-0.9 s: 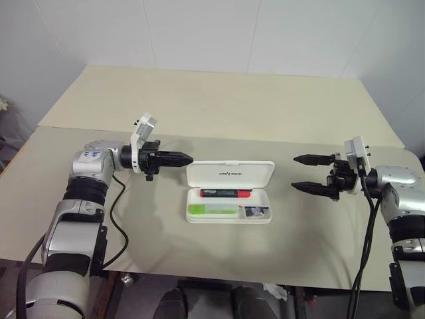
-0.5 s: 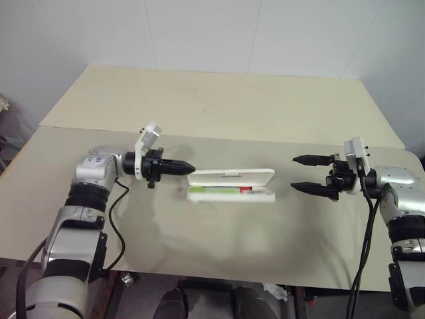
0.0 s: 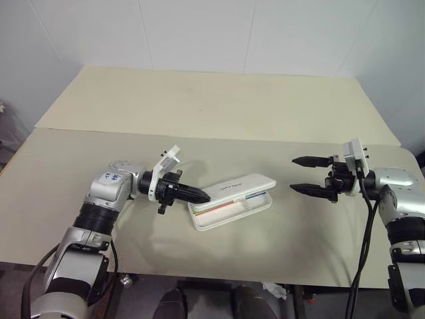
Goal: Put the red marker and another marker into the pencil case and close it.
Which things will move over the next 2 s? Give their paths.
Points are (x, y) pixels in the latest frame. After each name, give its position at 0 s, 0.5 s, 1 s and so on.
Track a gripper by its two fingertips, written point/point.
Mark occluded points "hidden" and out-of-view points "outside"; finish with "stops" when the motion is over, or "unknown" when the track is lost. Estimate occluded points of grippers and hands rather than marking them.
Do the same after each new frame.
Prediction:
left gripper: (211, 198)/(210, 200) (215, 209)/(214, 211) (215, 212)/(214, 214) stops

